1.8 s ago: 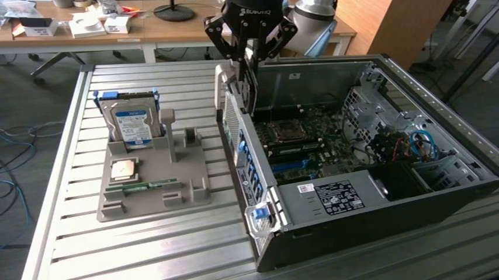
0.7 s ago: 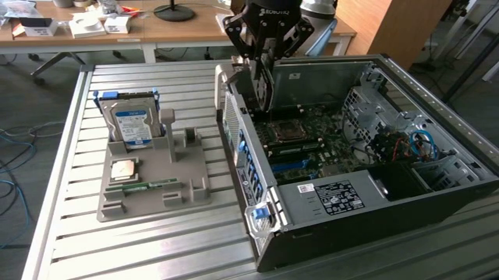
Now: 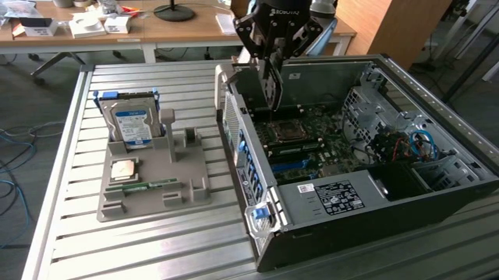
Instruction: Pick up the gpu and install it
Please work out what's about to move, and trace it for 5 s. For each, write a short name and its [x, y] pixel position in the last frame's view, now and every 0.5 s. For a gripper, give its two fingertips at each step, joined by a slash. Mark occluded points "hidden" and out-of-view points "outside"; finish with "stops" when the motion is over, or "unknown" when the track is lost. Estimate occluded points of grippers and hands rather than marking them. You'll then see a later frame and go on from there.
green graphics card with black fan: [271, 81] [279, 80] [287, 79] [296, 78] [304, 77] [311, 77] [319, 76] [326, 76] [331, 75] [335, 74] [339, 74]
gripper: [275, 75]/[266, 76] [283, 74]/[274, 75] [291, 73]/[282, 74] [300, 72]/[291, 73] [308, 72]/[299, 72] [315, 71]/[307, 71] [322, 70]/[314, 71] [328, 70]/[320, 70] [334, 69]/[325, 70] [339, 69]/[331, 69] [343, 68]/[335, 69]

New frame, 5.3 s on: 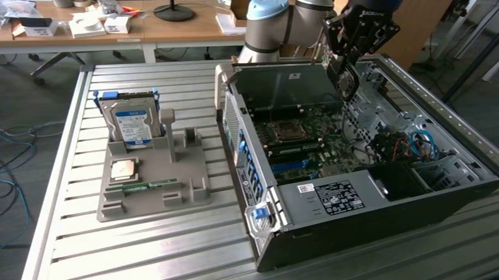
green graphics card with black fan: [342, 74] [345, 73] [349, 73] stops
gripper: [346, 68]/[338, 68] [349, 68]/[341, 68] [353, 67]/[345, 68] [355, 67]/[347, 68] stops

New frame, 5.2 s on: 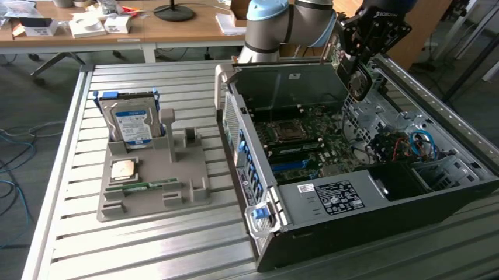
green graphics card with black fan: [352, 72] [352, 72] [351, 72] [350, 72] [349, 71] [348, 70] [346, 70] [345, 69] [343, 69] stops

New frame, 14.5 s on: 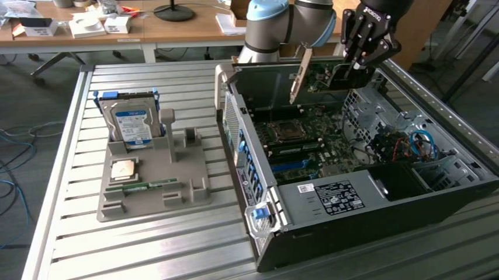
gripper: [345, 70]/[350, 75] [345, 70]/[349, 75] [343, 70]/[348, 75] [343, 70]/[348, 75] [343, 70]/[348, 75] [344, 70]/[348, 75] [343, 71]/[347, 76] [342, 73]/[346, 79] [341, 76]/[345, 82] stops

